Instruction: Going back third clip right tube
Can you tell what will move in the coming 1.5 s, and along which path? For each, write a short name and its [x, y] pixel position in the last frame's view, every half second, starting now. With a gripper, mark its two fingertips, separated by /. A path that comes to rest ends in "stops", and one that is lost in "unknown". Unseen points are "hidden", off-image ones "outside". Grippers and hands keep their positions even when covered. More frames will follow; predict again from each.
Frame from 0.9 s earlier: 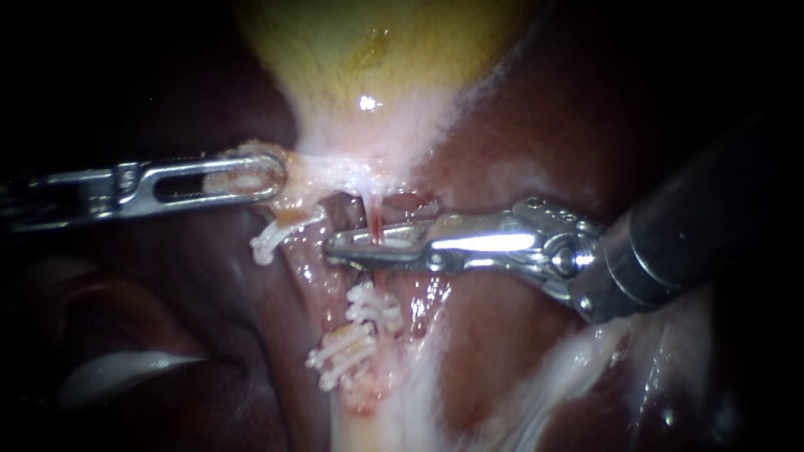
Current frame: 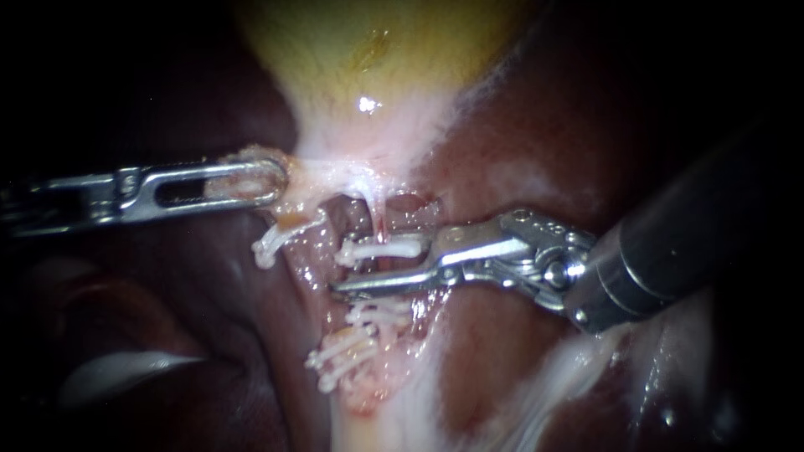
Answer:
right gripper: [333, 291]/[348, 239] [366, 280]/[373, 225] [429, 284]/[432, 220] [482, 285]/[481, 207]

